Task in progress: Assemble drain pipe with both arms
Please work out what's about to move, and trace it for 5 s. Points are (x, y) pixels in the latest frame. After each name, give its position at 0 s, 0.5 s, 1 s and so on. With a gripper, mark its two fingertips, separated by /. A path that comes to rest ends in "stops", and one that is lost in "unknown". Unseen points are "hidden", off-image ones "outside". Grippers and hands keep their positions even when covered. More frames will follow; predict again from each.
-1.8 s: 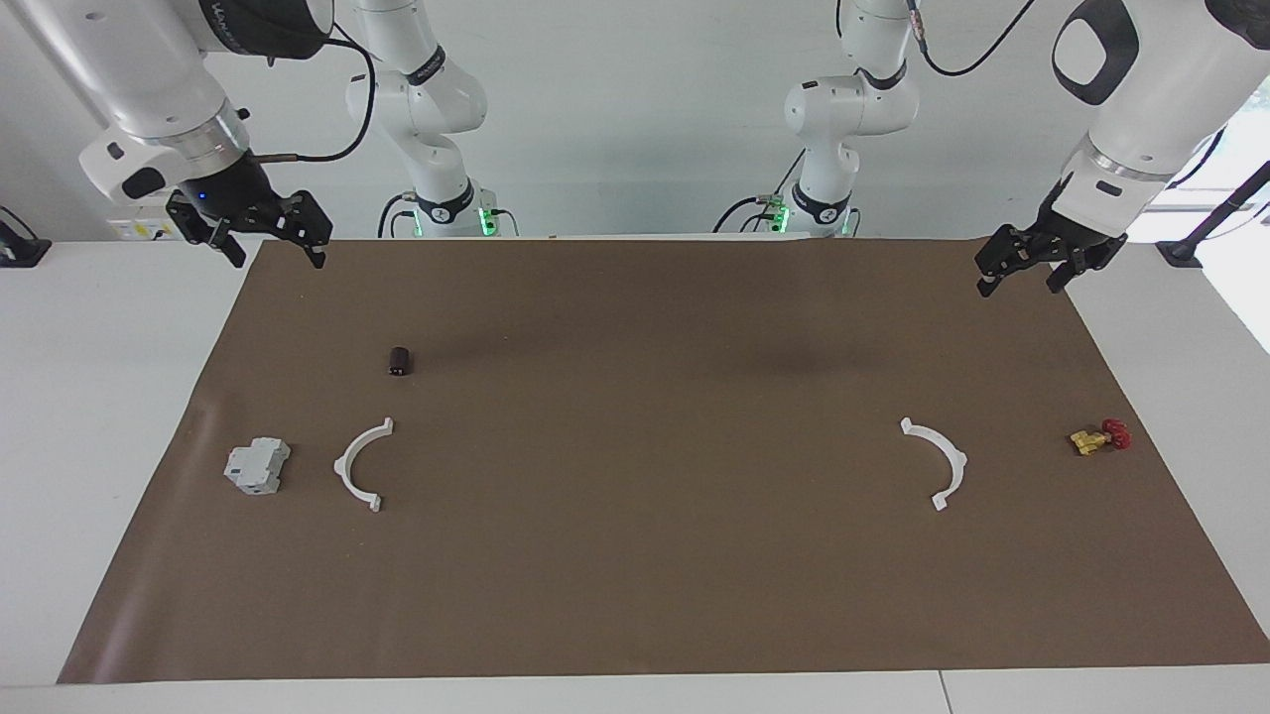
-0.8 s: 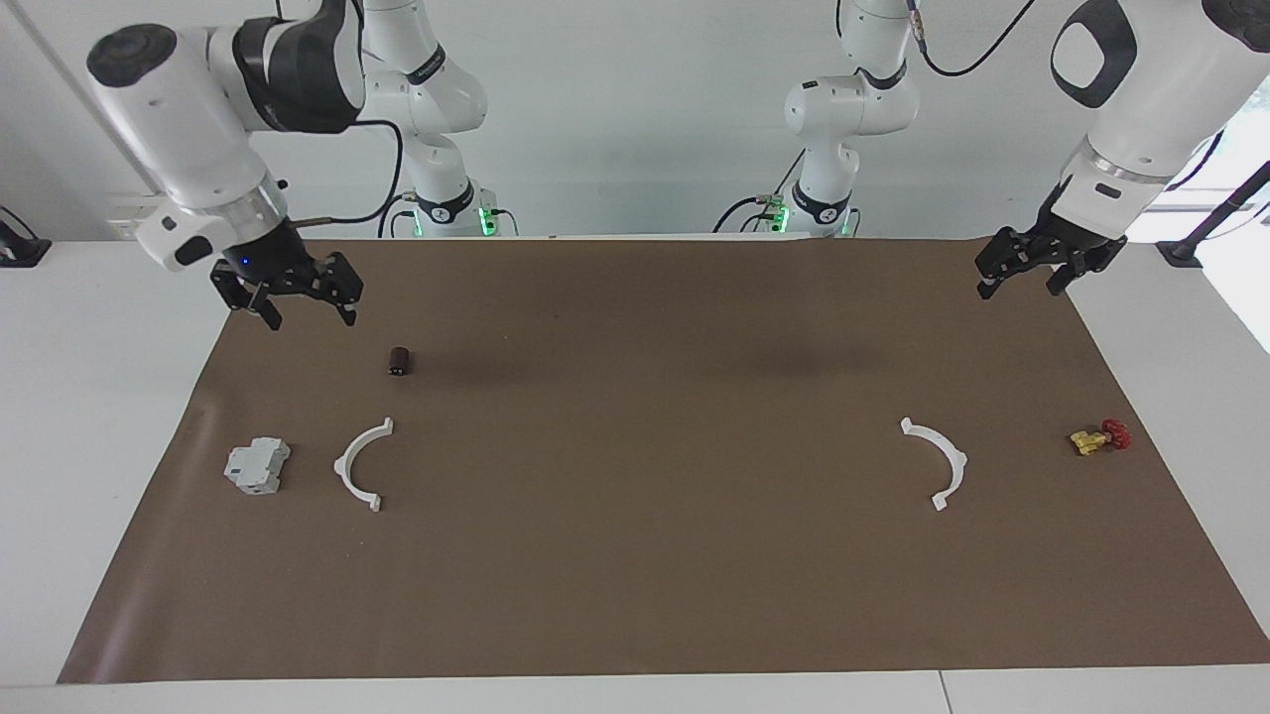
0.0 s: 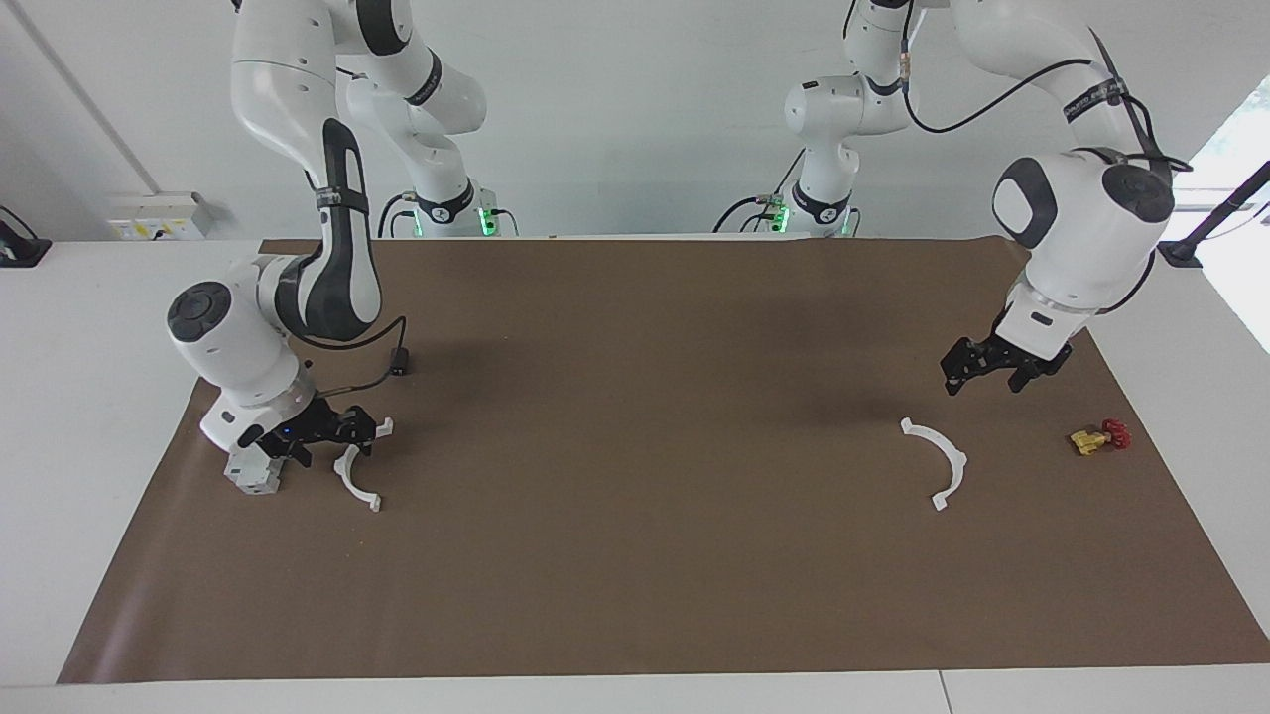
white half-ring pipe clamp: (361, 462) (361, 462) (363, 459) (446, 441) (560, 436) (605, 436) stops
white half-ring pipe clamp: (939, 462) (939, 462) (939, 462) (940, 461) (947, 459) (950, 442) (894, 428) (788, 432) (699, 438) (672, 444) (662, 442)
robot's left gripper: (956, 393)/(1014, 390) (942, 445)/(996, 441) (940, 457)/(990, 453) (953, 462)/(972, 461) (961, 463)/(973, 462) (975, 441)/(987, 440) (918, 435)/(932, 434) (796, 428)/(809, 428) (707, 441)/(719, 440) (681, 450)/(694, 450) (674, 451)/(685, 450)
robot's right gripper: (309, 462)/(365, 452) (320, 473)/(362, 465) (338, 471)/(353, 468) (393, 456)/(405, 454) (583, 431)/(596, 429) (576, 450)/(587, 448) (579, 447)/(591, 444) (566, 450)/(593, 444) (426, 389)/(492, 383) (301, 271)/(370, 274) (281, 259)/(351, 264)

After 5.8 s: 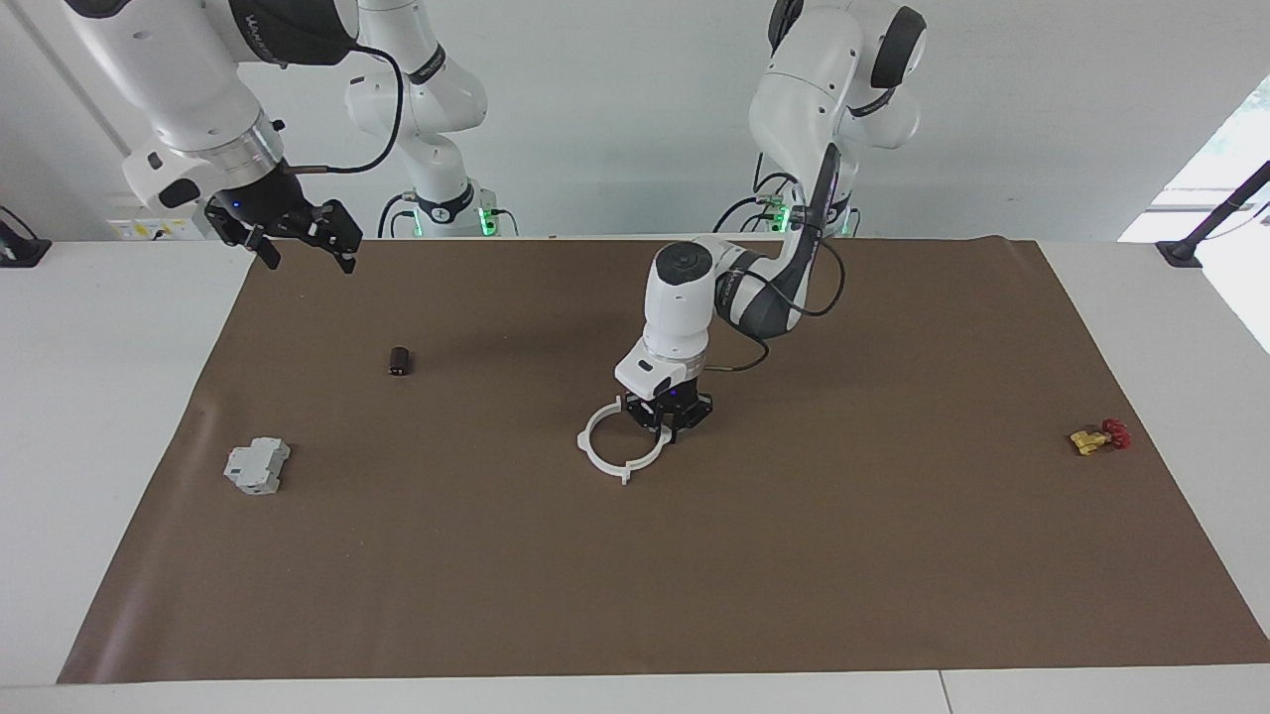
robot's left gripper: (659, 441)/(670, 441) (657, 440)/(669, 440) (655, 439)/(667, 439) (655, 439)/(666, 439) (655, 440)/(667, 439) (656, 440)/(667, 440) (654, 441)/(666, 441) (635, 439)/(686, 437) (686, 448)/(740, 441) (842, 390)/(901, 382) (937, 338)/(995, 327)

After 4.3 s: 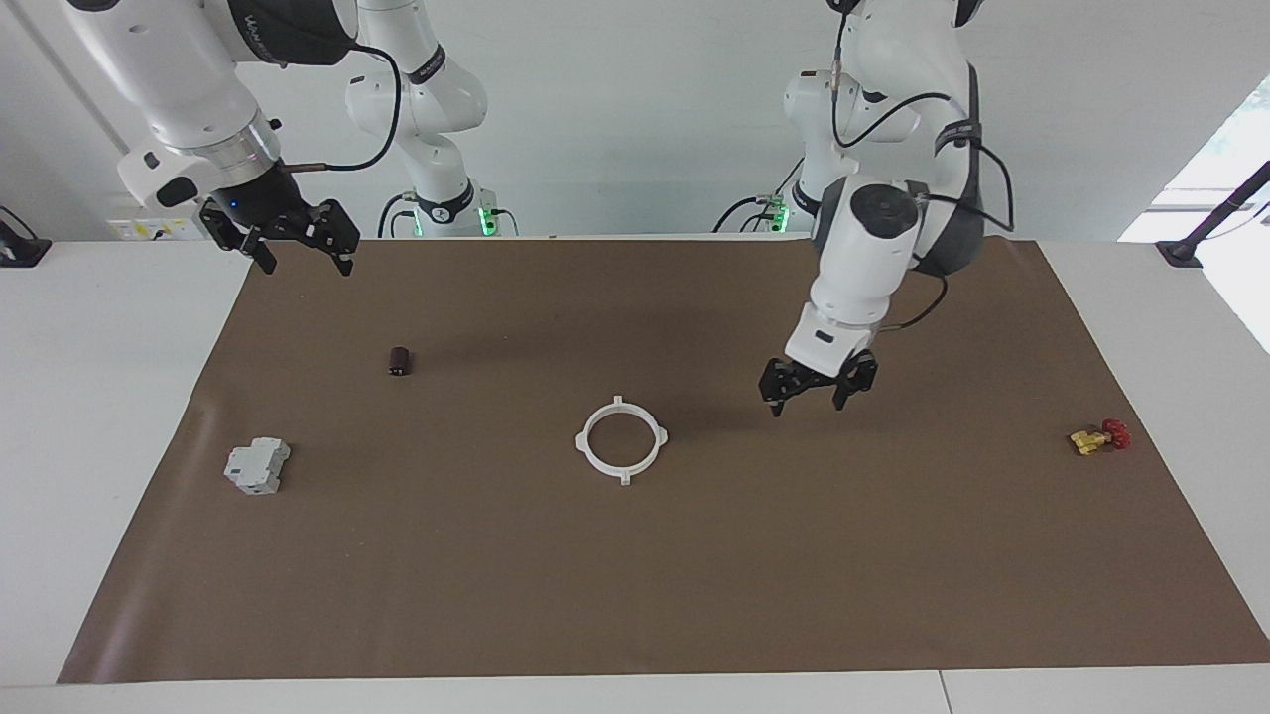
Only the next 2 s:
robot's left gripper: (773, 416)/(830, 409) (896, 363)/(955, 355) (975, 316)/(1032, 304) (1010, 283)/(1072, 275) (993, 284)/(1054, 277)

